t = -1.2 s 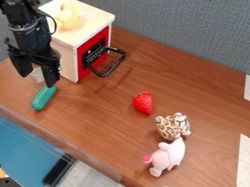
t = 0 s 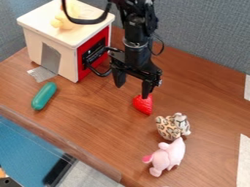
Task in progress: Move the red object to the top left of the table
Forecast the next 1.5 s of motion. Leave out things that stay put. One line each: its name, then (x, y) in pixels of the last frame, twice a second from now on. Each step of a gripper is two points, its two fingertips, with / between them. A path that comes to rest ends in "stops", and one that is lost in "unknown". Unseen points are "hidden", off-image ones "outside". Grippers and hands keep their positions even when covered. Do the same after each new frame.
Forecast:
red toy strawberry: (143, 103) (139, 102) (138, 98) (153, 75)
black robot gripper: (119, 87)/(145, 98) (121, 97)/(146, 108) (124, 97)/(147, 106) (141, 76)/(162, 83)

